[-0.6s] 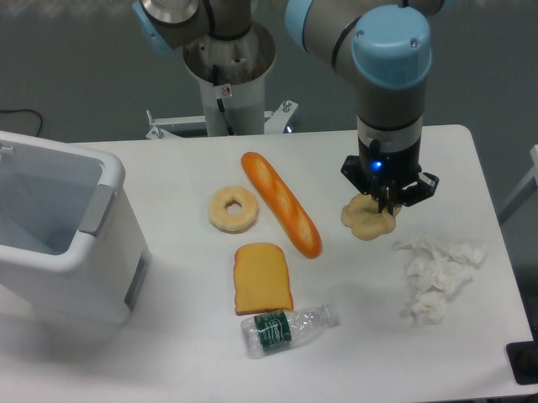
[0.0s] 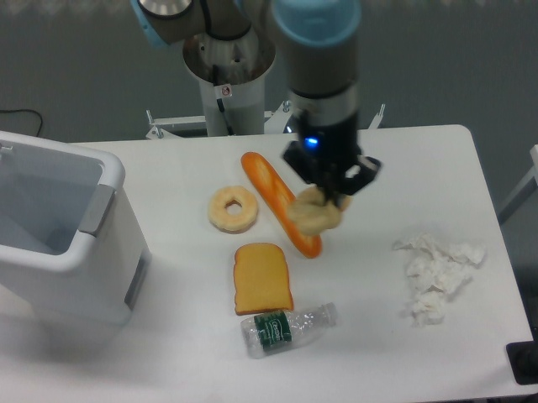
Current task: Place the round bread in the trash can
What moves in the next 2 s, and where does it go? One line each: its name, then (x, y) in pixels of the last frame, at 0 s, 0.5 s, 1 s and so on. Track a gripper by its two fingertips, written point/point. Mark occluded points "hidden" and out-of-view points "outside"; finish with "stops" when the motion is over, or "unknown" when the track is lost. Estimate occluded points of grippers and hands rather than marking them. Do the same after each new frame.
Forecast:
round knotted bread roll: (318, 211) (177, 195) (90, 182) (46, 175) hidden
gripper: (343, 205)/(343, 205) (195, 188)/(195, 188) (105, 175)/(105, 175) (62, 170)/(14, 143) (75, 172)/(26, 147)

